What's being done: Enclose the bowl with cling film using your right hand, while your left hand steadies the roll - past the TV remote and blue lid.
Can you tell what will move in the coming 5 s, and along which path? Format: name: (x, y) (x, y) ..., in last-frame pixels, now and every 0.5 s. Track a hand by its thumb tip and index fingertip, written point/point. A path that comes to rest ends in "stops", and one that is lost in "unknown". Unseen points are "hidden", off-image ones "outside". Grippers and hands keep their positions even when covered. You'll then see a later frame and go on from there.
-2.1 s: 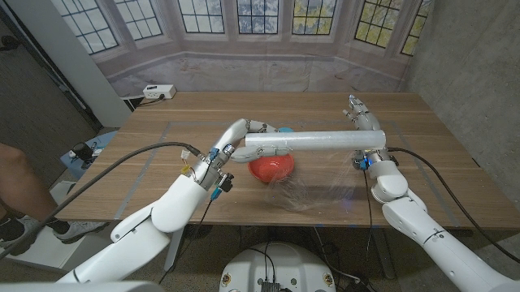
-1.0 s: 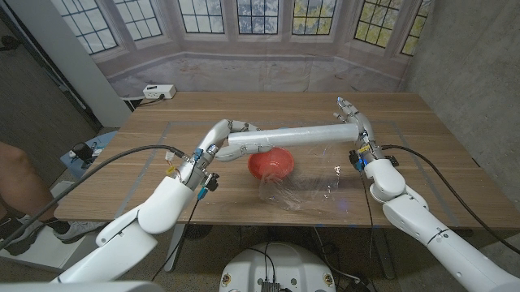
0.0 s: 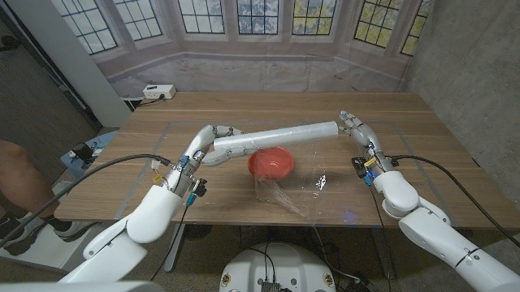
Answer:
cling film roll: (275, 137) (272, 134) (269, 131) (269, 130) (263, 132) (255, 132) (252, 129) (255, 128) (255, 129) (252, 130) (250, 130)
left robot hand: (256, 149)/(246, 135) (253, 146)/(243, 133) (252, 143)/(242, 130) (253, 142)/(244, 129) (249, 143)/(239, 131) (242, 143)/(231, 131) (239, 139)/(228, 127) (242, 138)/(231, 125) (243, 138)/(231, 126) (241, 138)/(229, 127) (239, 139)/(227, 127)
right robot hand: (338, 128)/(341, 114) (339, 130)/(341, 116) (340, 131)/(340, 117) (336, 129)/(336, 116) (332, 128)/(331, 114) (329, 128)/(329, 114) (328, 132)/(327, 118) (327, 135)/(326, 122) (320, 138)/(322, 128) (312, 147)/(316, 136) (308, 158)/(313, 144)

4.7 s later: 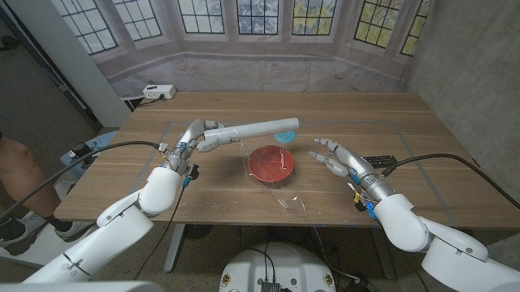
right robot hand: (309, 152)/(314, 140) (307, 161)/(313, 147) (309, 170)/(314, 153) (310, 174)/(315, 157) (309, 179)/(313, 164) (307, 184)/(311, 171) (308, 188)/(311, 177) (308, 192)/(311, 181) (309, 195)/(311, 186) (309, 198)/(312, 191) (309, 202)/(313, 196)

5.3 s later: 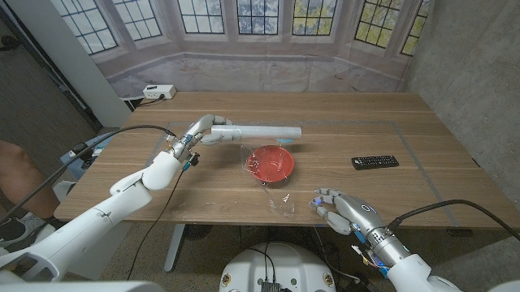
right robot hand: (310, 204)/(314, 200) (307, 204)/(307, 198) (305, 204)/(300, 196) (304, 206)/(292, 196) (305, 209)/(286, 199) (302, 210)/(286, 200) (300, 210)/(285, 201) (300, 209)/(284, 201) (299, 207)/(284, 201) (298, 205)/(282, 199) (296, 202)/(280, 195)

